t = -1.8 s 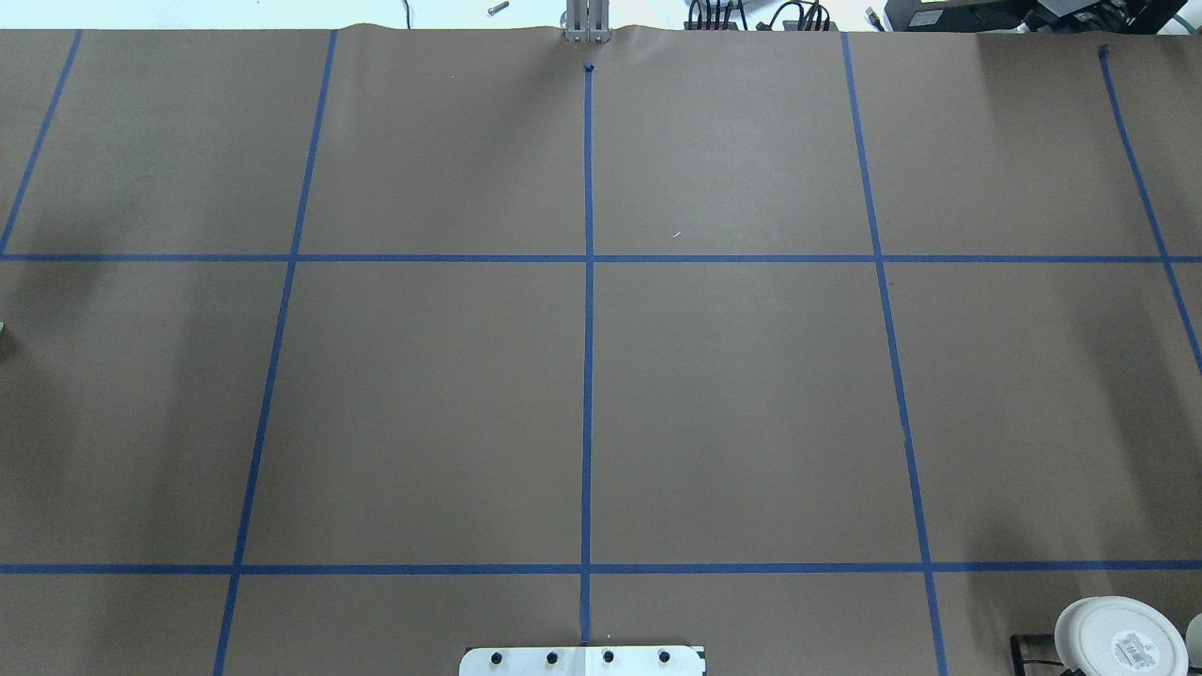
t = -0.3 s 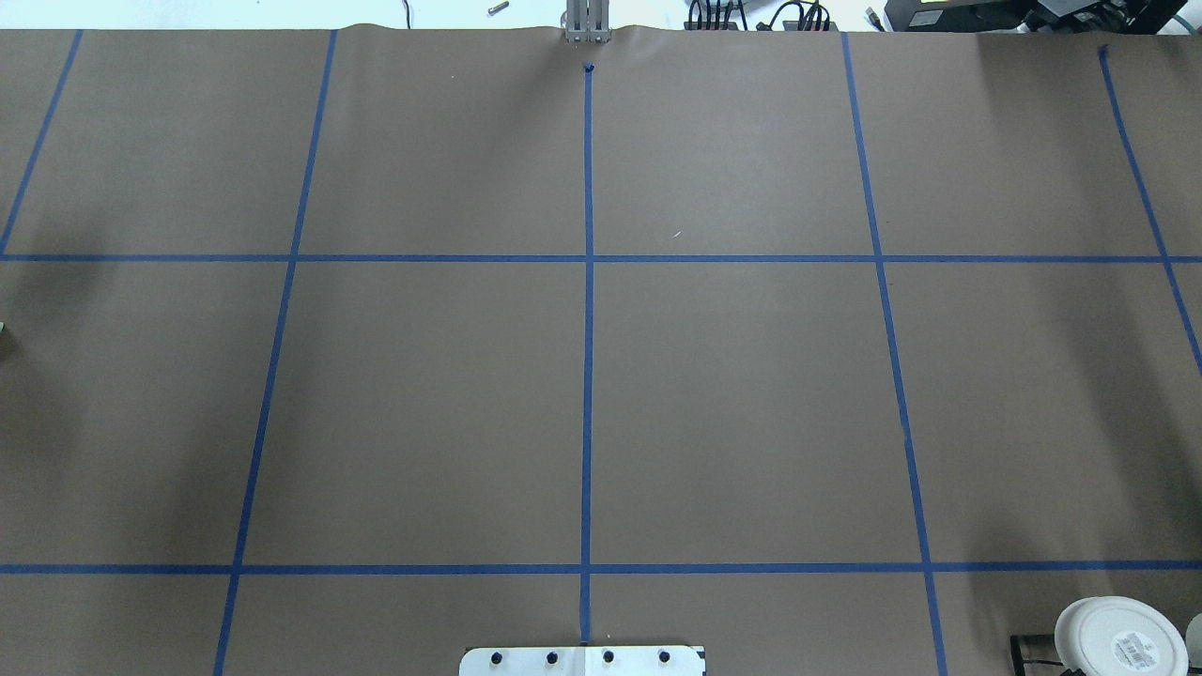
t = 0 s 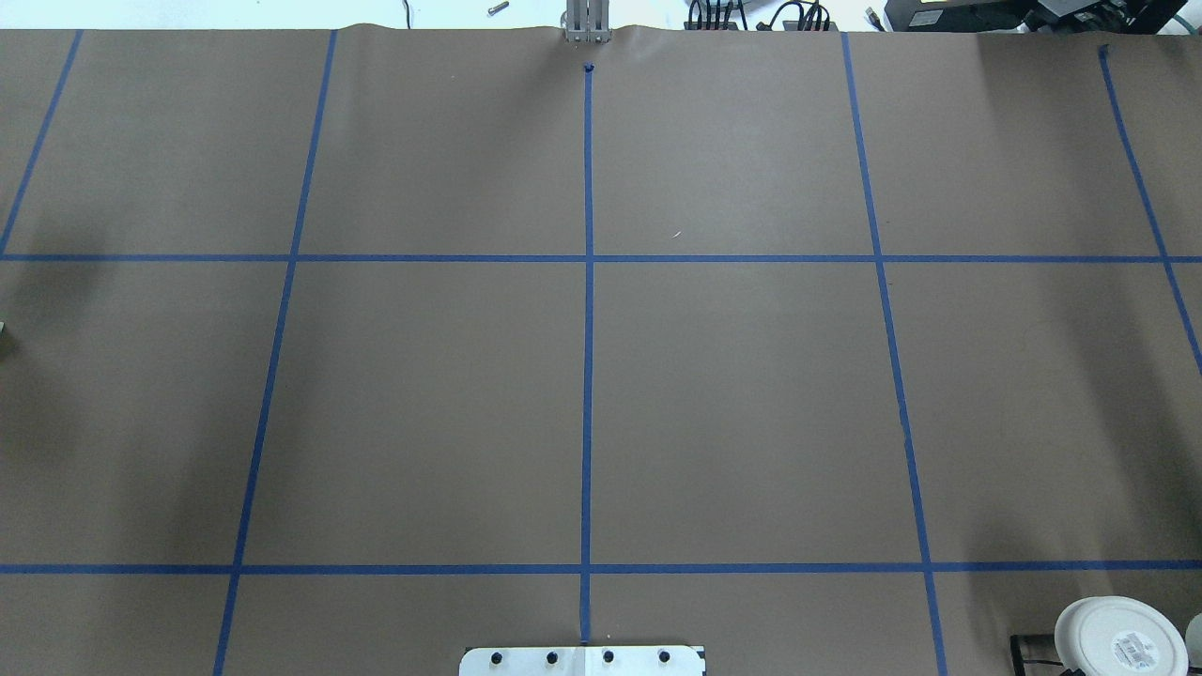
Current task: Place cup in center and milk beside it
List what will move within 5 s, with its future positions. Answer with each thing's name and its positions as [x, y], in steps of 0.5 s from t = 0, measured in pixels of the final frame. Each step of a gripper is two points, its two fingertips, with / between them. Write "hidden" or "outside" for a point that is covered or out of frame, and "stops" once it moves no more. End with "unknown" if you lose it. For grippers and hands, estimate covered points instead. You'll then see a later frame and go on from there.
white mug: hidden hidden hidden hidden hidden hidden [1164, 240] [973, 210] [775, 249] [631, 318] [590, 346]
right gripper: outside outside outside outside outside outside [1163, 238]/[1176, 242] [967, 199]/[981, 202] [751, 237]/[768, 238] [600, 307]/[615, 307] [556, 336]/[571, 336]

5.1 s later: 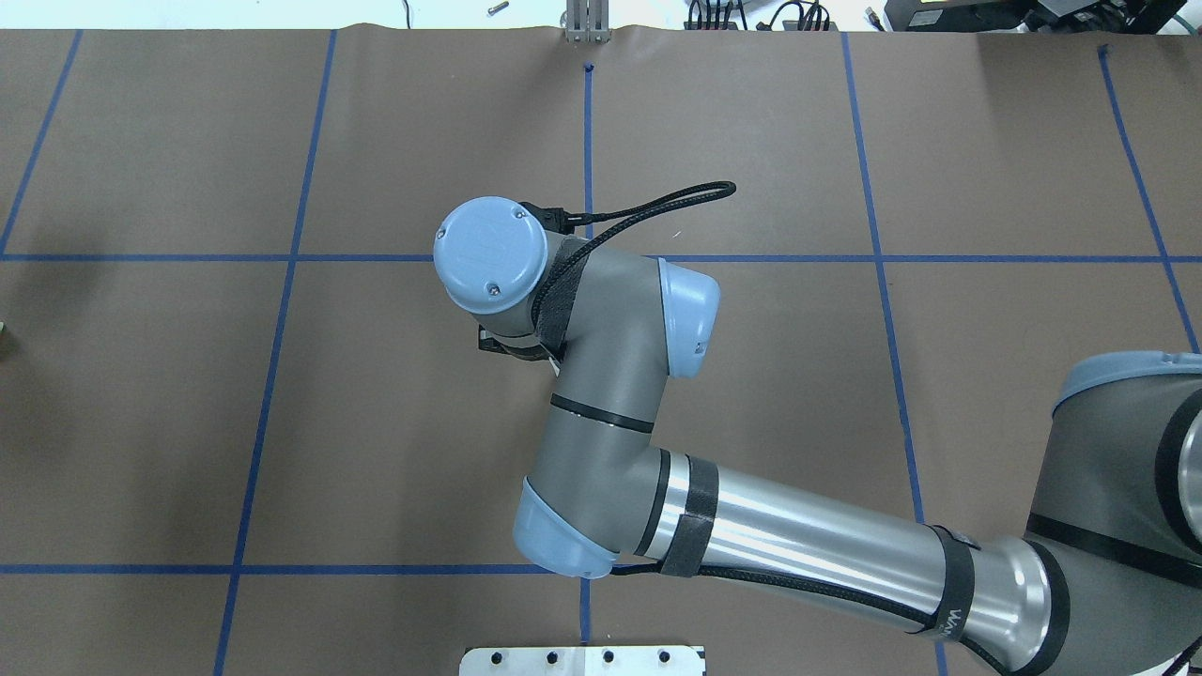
right gripper: [548, 342]/[563, 342] [542, 352]/[567, 352] [561, 267]/[591, 267] [633, 186]/[665, 186] [871, 153]/[893, 152] [1040, 130]/[1055, 128] outside outside outside outside outside

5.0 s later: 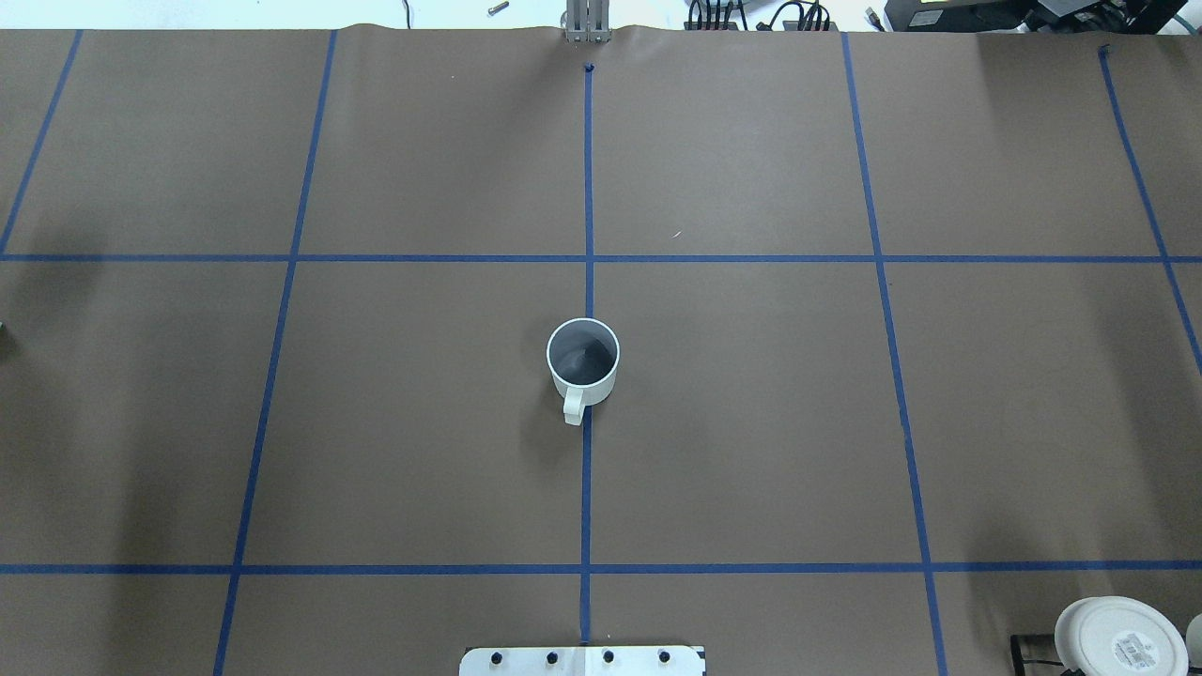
blue and white milk carton with green cap: hidden hidden hidden [2, 298] [37, 255] [276, 282] [450, 313] [493, 334] [500, 345] stops
left gripper: outside outside outside outside outside outside [434, 278]/[437, 259] [483, 303]/[485, 285] [490, 316]/[492, 293] [488, 324]/[490, 288] [452, 280]/[455, 243]

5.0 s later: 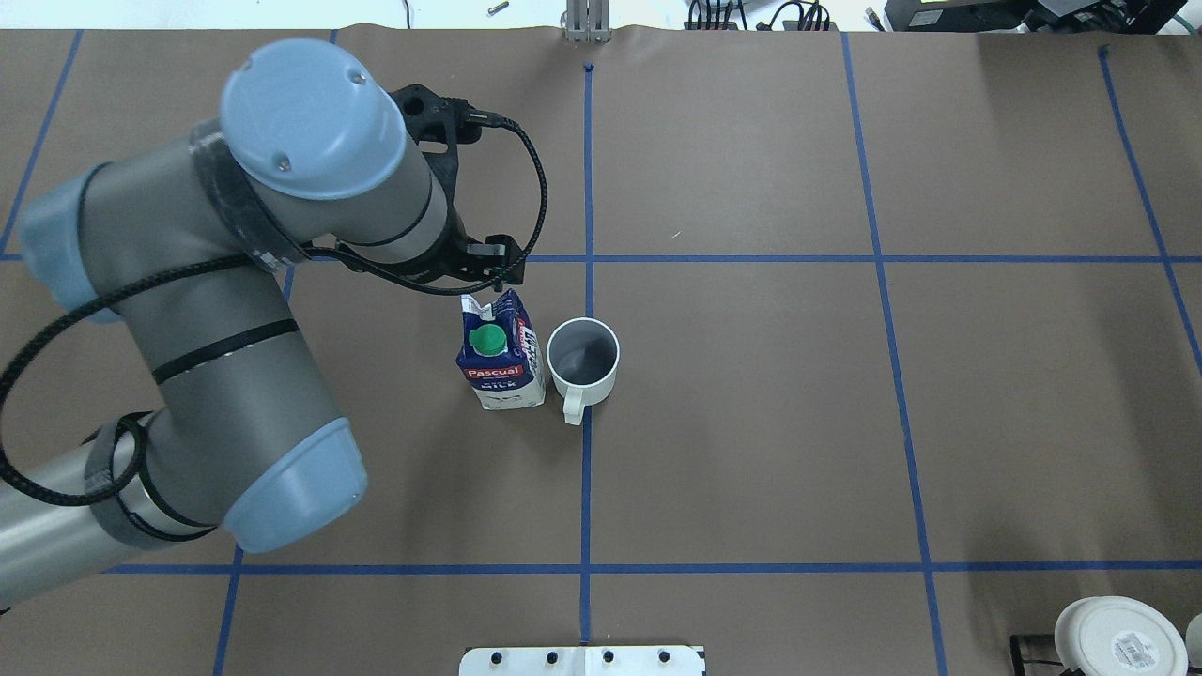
left gripper: [456, 282]/[460, 244] [255, 214]/[262, 180] outside outside outside outside outside outside outside outside outside

